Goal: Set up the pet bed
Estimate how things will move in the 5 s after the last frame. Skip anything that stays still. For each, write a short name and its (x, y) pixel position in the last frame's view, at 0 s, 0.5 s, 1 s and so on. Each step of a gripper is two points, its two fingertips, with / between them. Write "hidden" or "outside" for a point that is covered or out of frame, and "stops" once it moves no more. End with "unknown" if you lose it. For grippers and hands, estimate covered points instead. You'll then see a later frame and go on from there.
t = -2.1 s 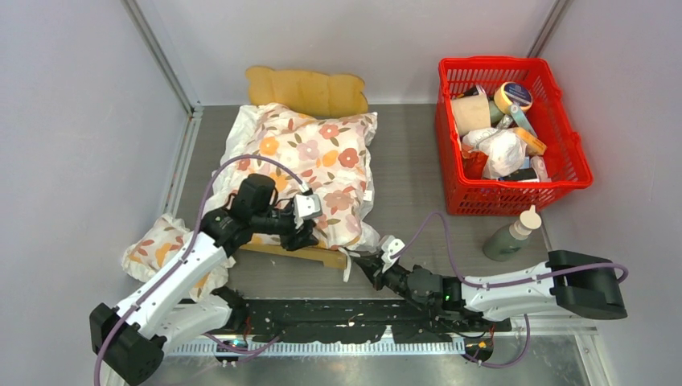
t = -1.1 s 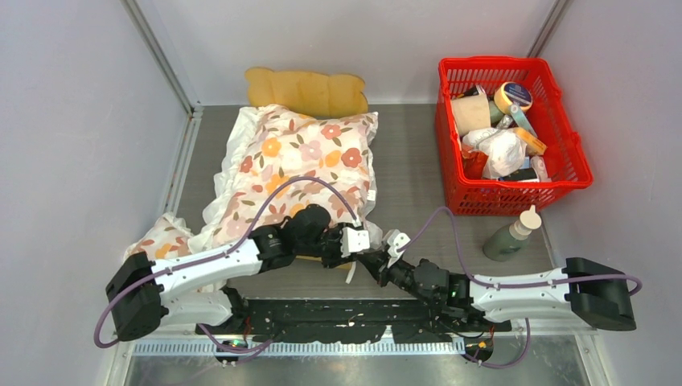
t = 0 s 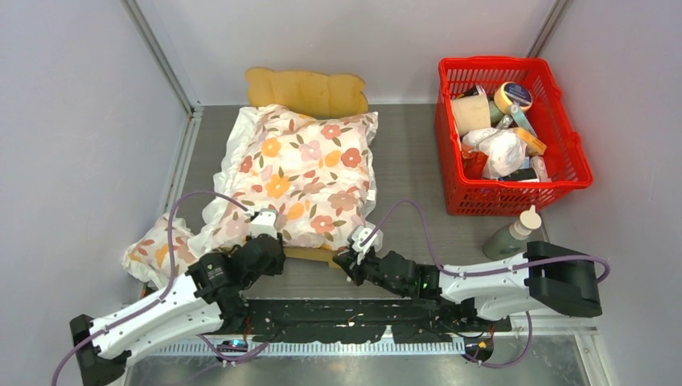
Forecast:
wooden pet bed frame: (298, 172) (294, 163) (293, 159) (292, 156) (292, 156) (292, 156) (292, 156) (290, 156) (285, 156) stops
large floral cushion: (296, 177) (290, 166) (289, 161) (289, 158) (289, 157) (289, 157) (289, 157) (286, 157) (278, 158) stops
robot's left gripper: (276, 254)/(284, 255) (251, 241)/(259, 239) (248, 217)/(256, 216) (297, 214)/(303, 221) (330, 240)/(332, 251) (340, 232)/(340, 244) (343, 237)/(343, 237) (335, 236)/(335, 236) (318, 243)/(318, 243) stops
robot's right gripper: (334, 258)/(334, 257) (324, 251)/(324, 251) (318, 239)/(319, 239) (332, 233)/(333, 233) (341, 240)/(341, 240) (343, 241)/(343, 241) (343, 241)/(343, 240) (347, 240)/(357, 231) (332, 243)/(347, 232) (312, 183)/(313, 183) (315, 191)/(331, 181)

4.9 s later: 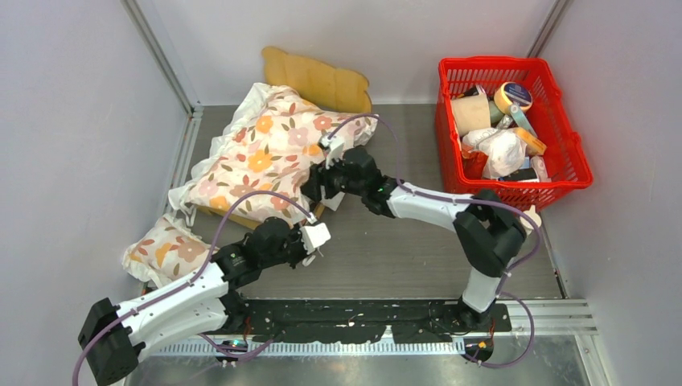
robot's right gripper: (301, 189)/(314, 180) (341, 217)/(357, 207) (328, 264)/(341, 249) (300, 269)/(311, 252) (307, 262)/(312, 256) (321, 256)/(322, 256) (323, 244)/(324, 244) (323, 242)/(323, 241) (317, 242)/(317, 242) (316, 237)/(316, 237) (312, 238)/(312, 238)

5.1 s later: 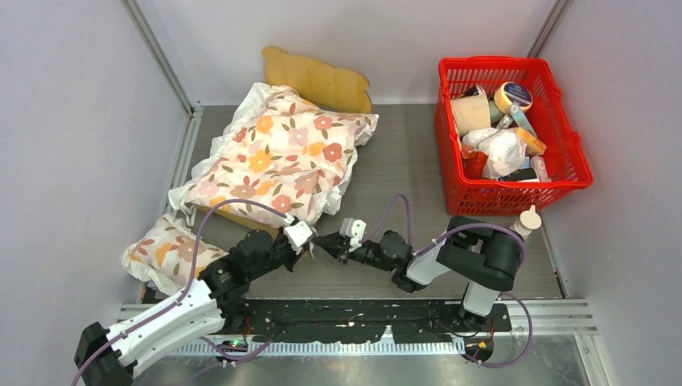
robot's right gripper: (312, 239)/(312, 238) (311, 235)/(311, 235) (308, 232)/(308, 232) (318, 234)/(318, 234) (320, 238)/(324, 231) (317, 234)/(320, 229) (315, 233)/(316, 231) (322, 220)/(326, 216) (329, 233)/(333, 230) (321, 248)/(326, 241) (318, 244)/(319, 242)

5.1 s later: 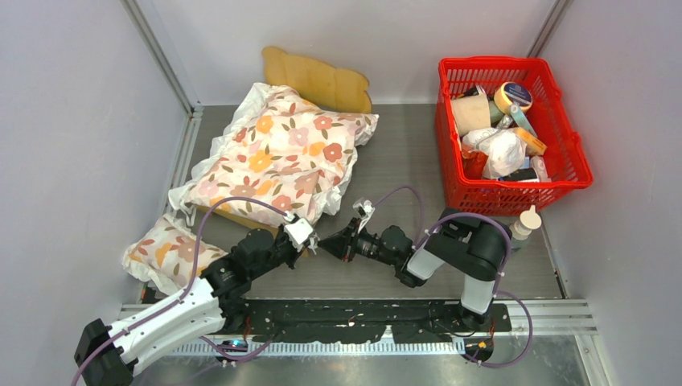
robot's right gripper: (318, 242)/(318, 241) (312, 231)/(312, 231) (314, 236)/(314, 235) (312, 236)/(313, 236) (309, 233)/(310, 233) (309, 235)/(309, 234) (313, 241)/(319, 236) (319, 228)/(324, 223) (310, 232)/(314, 227) stops

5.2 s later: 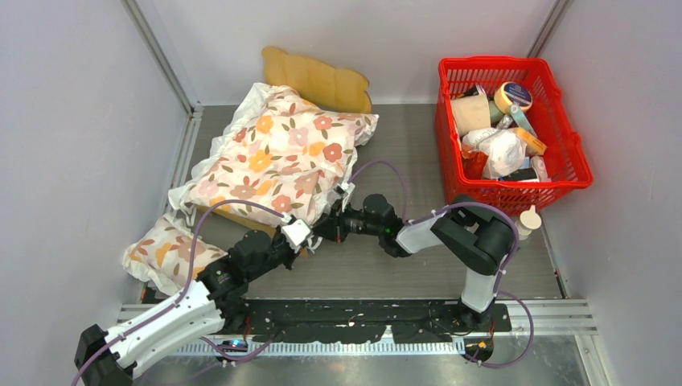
robot's left gripper: (310, 240)/(310, 240) (310, 238)/(310, 238) (307, 238)/(307, 238) (308, 237)/(308, 237) (307, 237)/(307, 237) (307, 236)/(307, 236) (307, 236)/(307, 236) (301, 230)/(301, 230) (294, 227)/(297, 229) stops
robot's right gripper: (311, 231)/(312, 231) (313, 231)/(313, 231) (316, 224)/(316, 224) (314, 222)/(314, 222) (312, 219)/(313, 219) (305, 225)/(313, 223) (308, 232)/(327, 225) (316, 232)/(329, 227) (321, 227)/(330, 225) (314, 221)/(320, 222) (311, 223)/(316, 224)

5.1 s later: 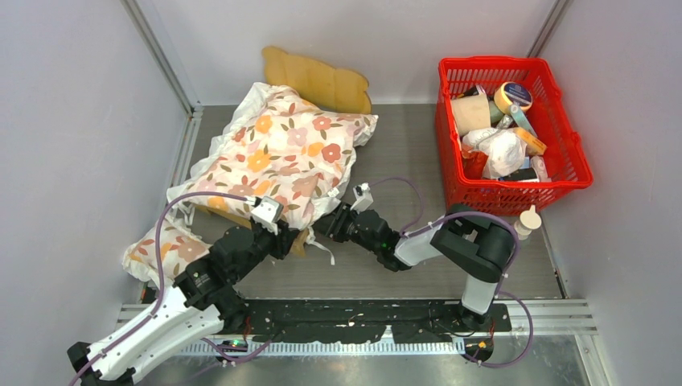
robot's left gripper: (291, 225)/(299, 229) (291, 225)/(299, 230) (292, 227)/(301, 232) (308, 244)/(317, 249) (307, 248)/(322, 254) (307, 237)/(326, 243) (306, 237)/(325, 239) (308, 241)/(324, 242) (318, 241)/(318, 241) (310, 241)/(310, 241) (304, 245)/(304, 245)
robot's right gripper: (311, 223)/(316, 224) (309, 222)/(310, 222) (316, 224)/(317, 224) (321, 222)/(321, 222) (324, 219)/(324, 219) (324, 218)/(324, 218) (325, 218)/(325, 218) (327, 221)/(327, 221) (327, 221)/(327, 221) (331, 218)/(331, 218) (320, 224)/(333, 224)

